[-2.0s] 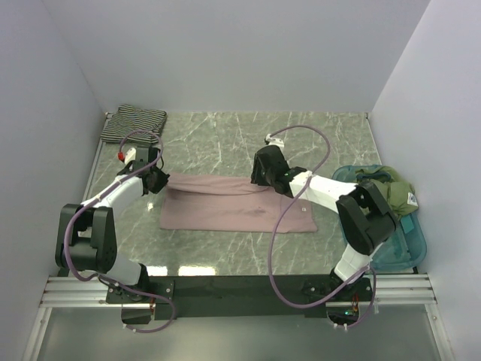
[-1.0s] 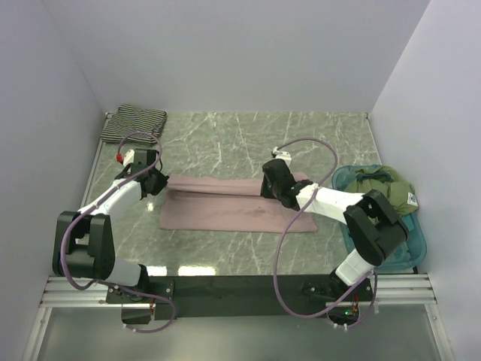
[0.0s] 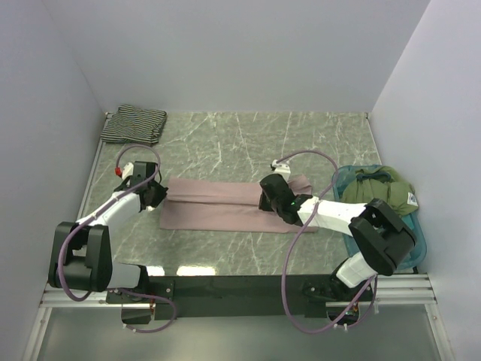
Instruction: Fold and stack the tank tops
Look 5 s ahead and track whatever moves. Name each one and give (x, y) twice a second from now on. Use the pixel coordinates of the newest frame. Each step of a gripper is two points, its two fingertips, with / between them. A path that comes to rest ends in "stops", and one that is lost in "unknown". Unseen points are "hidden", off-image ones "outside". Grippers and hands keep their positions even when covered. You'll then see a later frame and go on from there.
robot's left gripper: (164, 195)/(164, 195) (164, 195)/(165, 193) (156, 191)/(163, 183) (215, 171)/(222, 166) (249, 191)/(255, 188) (256, 200)/(263, 198) (257, 203)/(263, 201) stops
robot's right gripper: (261, 200)/(261, 200) (261, 201)/(261, 201) (261, 194)/(269, 195) (296, 174)/(305, 178) (298, 179)/(305, 183) (307, 183)/(307, 183) (311, 181)/(315, 184) (305, 172)/(313, 177) (305, 177)/(314, 184) (301, 179)/(310, 187) (302, 179)/(309, 186)

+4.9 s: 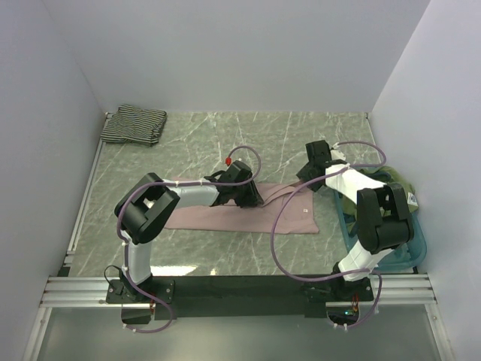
pink tank top: (240, 207) (239, 206) (237, 204) (232, 198) stops
robot's left gripper: (257, 204)/(262, 201) (256, 204)/(261, 201) (254, 203)/(259, 200) (244, 192)/(248, 189) (243, 193)/(248, 189) (241, 192)/(249, 188) (242, 175)/(252, 170) (196, 172)/(204, 166) (171, 196)/(177, 191) (162, 204)/(167, 198) (162, 206)/(166, 200)
robot's right gripper: (302, 179)/(309, 185) (303, 181)/(311, 189) (307, 182)/(307, 182) (300, 166)/(300, 166) (298, 180)/(300, 182) (298, 176)/(298, 176) (297, 181)/(299, 182) (295, 171)/(302, 177) (273, 188)/(280, 194) (248, 189)/(256, 196) (252, 193)/(261, 204)

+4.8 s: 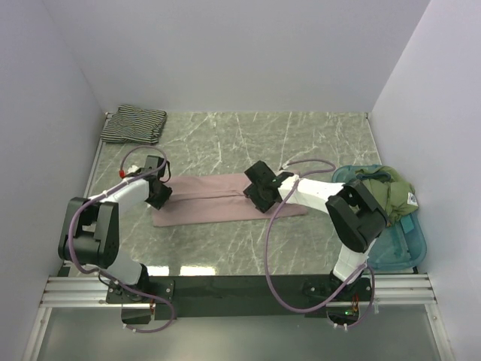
pink tank top: (229, 198) (235, 195) (240, 193) (242, 186) (245, 184) (243, 181) (241, 180) (241, 180) (243, 180) (252, 185) (260, 192)
robot's left gripper: (162, 204)/(166, 198) (164, 210)/(168, 203) (182, 215)/(187, 208) (208, 218)/(214, 211) (243, 217)/(249, 211) (207, 175)/(217, 167) (162, 187)/(173, 180) (165, 193)/(173, 188) (183, 195)/(183, 195) (206, 209)/(206, 209) (240, 240)/(240, 240)
robot's right gripper: (248, 196)/(257, 206) (258, 187)/(267, 198) (264, 173)/(273, 181) (260, 159)/(272, 164) (258, 154)/(276, 161) (266, 146)/(286, 153) (258, 169)/(280, 178) (220, 219)/(242, 222) (226, 225)/(247, 229) (263, 199)/(283, 209) (279, 178)/(298, 186)

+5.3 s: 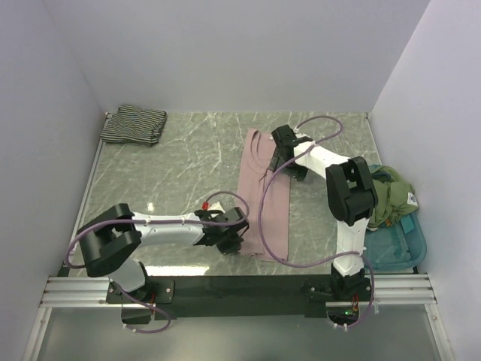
pink tank top: (264, 197) (261, 199) (261, 199) (261, 199) (261, 199) (261, 203) (261, 213) (261, 195) (261, 189) (261, 183) (261, 183)
robot's left gripper: (239, 248)/(239, 248) (211, 249)/(223, 242) (215, 252)/(228, 248) (226, 251)/(235, 249) (229, 253)/(234, 252) (232, 255)/(232, 255) (229, 272)/(229, 272) (237, 228)/(237, 228) (242, 196)/(242, 196) (243, 181)/(243, 181) (235, 172)/(244, 167)
robot's right gripper: (278, 173)/(297, 179) (287, 184)/(308, 192) (279, 233)/(300, 240) (271, 252)/(290, 260) (276, 261)/(286, 266) (280, 263)/(280, 263) (285, 277)/(285, 277) (286, 231)/(286, 231) (288, 199)/(288, 199) (285, 189)/(285, 189) (279, 180)/(295, 188)

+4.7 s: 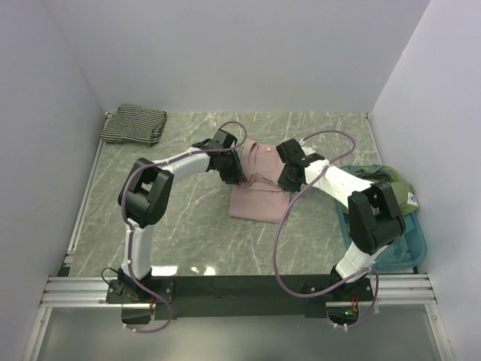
pink tank top: (261, 183) (261, 183) (261, 183) (261, 183) (261, 183) (261, 183) (261, 183) (261, 183) (261, 183) (261, 183) (259, 195)
robot's left gripper: (241, 183)/(246, 181) (229, 158)/(238, 153) (235, 191)/(241, 188) (238, 210)/(244, 208) (239, 212)/(244, 210) (238, 211)/(245, 209) (229, 199)/(244, 194) (224, 220)/(239, 215) (229, 219)/(239, 213) (233, 215)/(237, 212) (234, 221)/(234, 221)
robot's right gripper: (284, 188)/(286, 189) (277, 174)/(291, 180) (265, 190)/(265, 190) (265, 191)/(265, 191) (262, 182)/(262, 182) (261, 178)/(261, 178) (283, 195)/(291, 198) (283, 219)/(293, 224) (280, 219)/(289, 225) (282, 217)/(284, 220) (282, 227)/(282, 227)

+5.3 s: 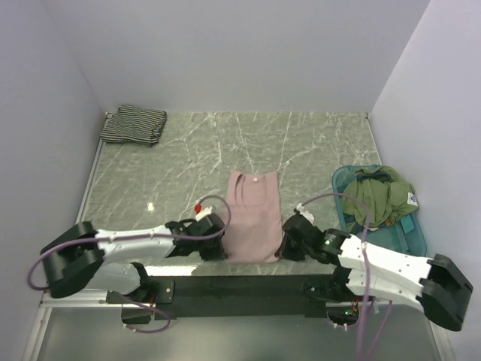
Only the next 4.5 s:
pink tank top: (253, 219) (251, 212) (249, 205) (248, 198) (247, 192) stops
robot's left gripper: (226, 255)/(226, 255) (220, 252)/(220, 252) (223, 199)/(223, 199) (228, 172)/(228, 172) (215, 156)/(228, 147) (229, 171)/(229, 171) (237, 170)/(239, 169) (227, 170)/(233, 166) (218, 166)/(230, 158) (209, 192)/(223, 183)
robot's right gripper: (277, 255)/(277, 255) (273, 246)/(273, 246) (277, 206)/(277, 206) (270, 176)/(270, 176) (266, 163)/(278, 167) (260, 173)/(260, 173) (257, 176)/(257, 176) (263, 172)/(263, 172) (264, 168)/(264, 168) (264, 172)/(264, 172)

